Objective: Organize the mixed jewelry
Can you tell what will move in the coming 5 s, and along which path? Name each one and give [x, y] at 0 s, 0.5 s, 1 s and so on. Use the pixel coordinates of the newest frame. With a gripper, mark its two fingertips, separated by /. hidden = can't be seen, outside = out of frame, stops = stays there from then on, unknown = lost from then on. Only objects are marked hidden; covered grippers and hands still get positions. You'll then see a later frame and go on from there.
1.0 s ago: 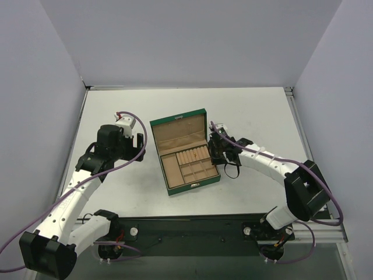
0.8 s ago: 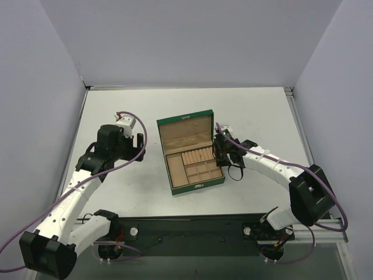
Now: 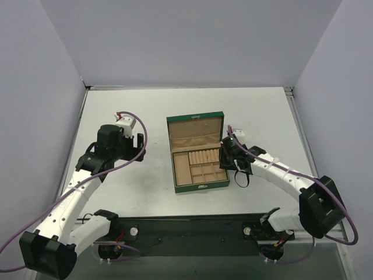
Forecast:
green jewelry box: [198, 152] [198, 152] [198, 152] [198, 152] [198, 152] [198, 152] [198, 152] [198, 152] [198, 152] [198, 155] [199, 162]
robot's left gripper: [127, 147]/[145, 151] [128, 147]/[146, 151] [130, 149]/[147, 152] [123, 146]/[142, 145] [139, 126]/[156, 122] [150, 113]/[165, 108] [153, 112]/[167, 107] [159, 116]/[173, 111] [161, 118]/[174, 113] [163, 120]/[175, 116] [165, 134]/[178, 132]
robot's right gripper: [223, 165]/[229, 165] [224, 157]/[243, 160] [235, 159]/[255, 166] [235, 163]/[255, 171] [235, 163]/[254, 171] [238, 130]/[257, 140] [225, 106]/[244, 116] [218, 106]/[237, 113] [216, 109]/[235, 116] [217, 113]/[236, 119] [220, 127]/[239, 132]

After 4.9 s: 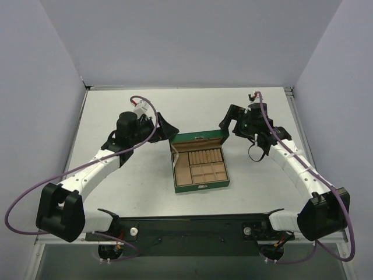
robot's left gripper: [165, 132]/[178, 130] [156, 159]/[169, 157] [160, 168]/[174, 168] [167, 171]/[181, 173] [171, 177]/[185, 177] [169, 175]/[183, 177] [169, 177]/[183, 178] [154, 168]/[171, 169] [144, 163]/[163, 164] [133, 150]/[152, 146] [127, 144]/[148, 143]
robot's right gripper: [220, 125]/[239, 131] [224, 143]/[243, 149] [221, 163]/[240, 168] [219, 164]/[238, 169] [217, 168]/[235, 175] [217, 167]/[238, 171] [218, 168]/[238, 173] [221, 166]/[242, 171] [244, 160]/[265, 168] [238, 155]/[257, 162] [243, 144]/[263, 149]

